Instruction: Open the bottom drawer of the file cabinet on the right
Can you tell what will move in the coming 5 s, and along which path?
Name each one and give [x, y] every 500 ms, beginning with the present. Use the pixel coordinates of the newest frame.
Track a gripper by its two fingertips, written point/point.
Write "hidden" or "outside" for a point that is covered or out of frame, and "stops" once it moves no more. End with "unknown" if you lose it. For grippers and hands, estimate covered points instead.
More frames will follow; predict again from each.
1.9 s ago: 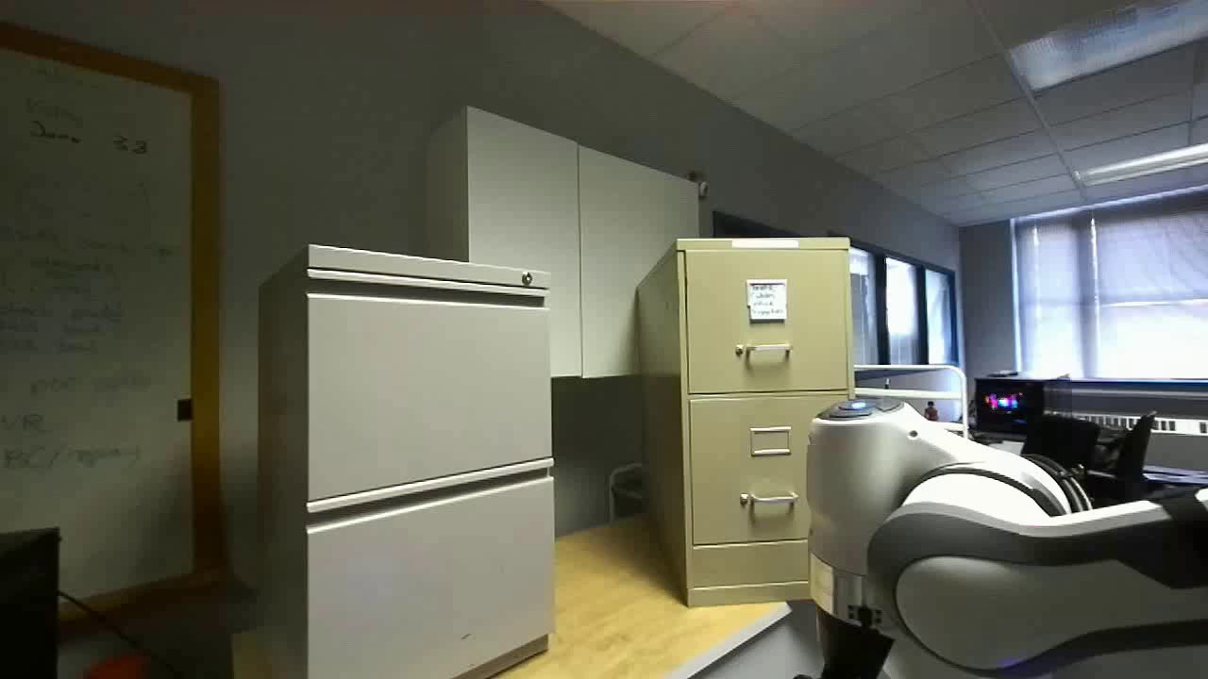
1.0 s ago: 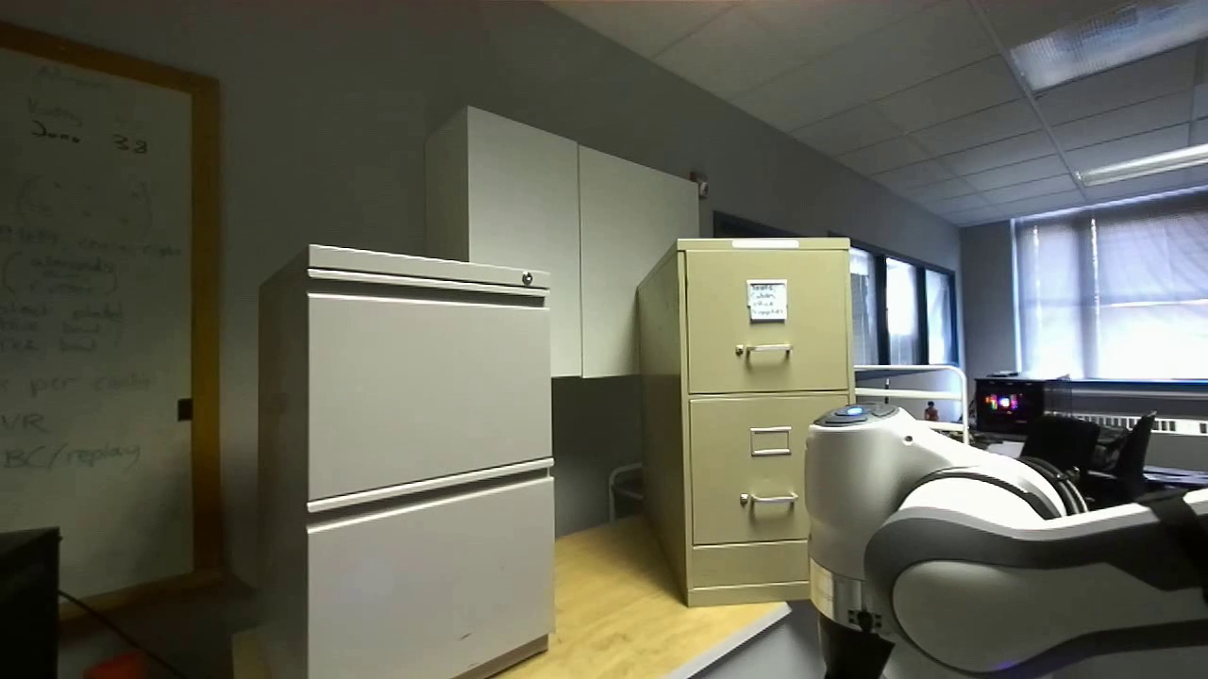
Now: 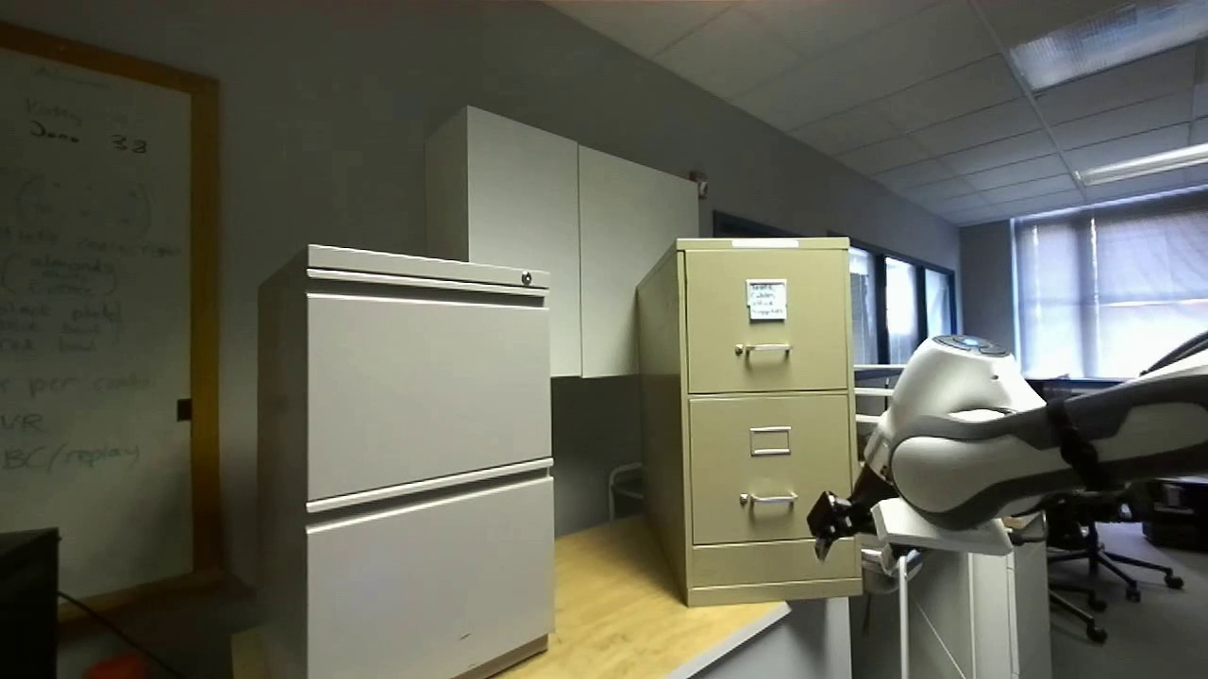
gripper: [885, 566]/[823, 559] [875, 504]/[821, 485] [850, 450]/[806, 425] [816, 447]/[781, 417] [817, 483]/[785, 451] [810, 500]/[779, 467] [803, 520]/[771, 487] [812, 532]/[782, 504] [794, 510]/[784, 503] stops

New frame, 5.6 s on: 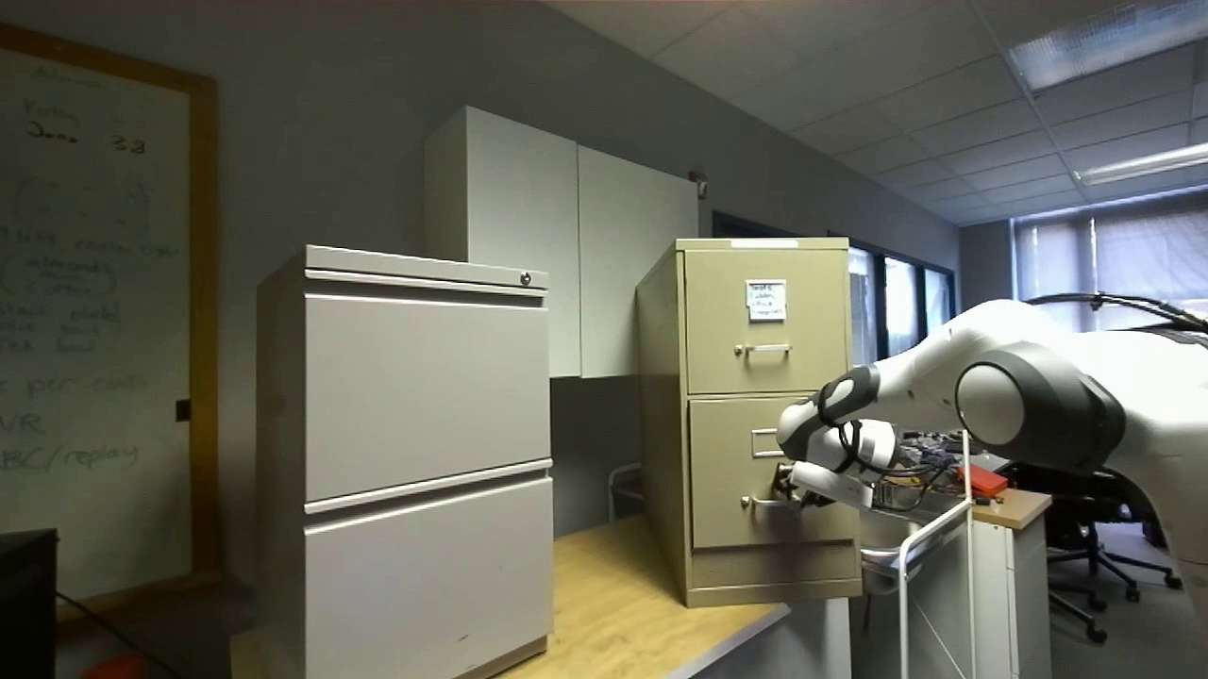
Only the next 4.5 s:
olive file cabinet drawer: [774, 471] [783, 479] [791, 486] [804, 496] [822, 508] [833, 516] [839, 521] [843, 524] [850, 529] [855, 534]
gripper: [796, 509]/[789, 506] [806, 516]/[798, 513] [821, 529]/[814, 525] [841, 546]/[833, 541] [862, 564]/[855, 558] [880, 578]/[873, 571] [882, 581]/[875, 575] [889, 620]/[853, 589] [935, 619]/[864, 588] [963, 609]/[881, 582]

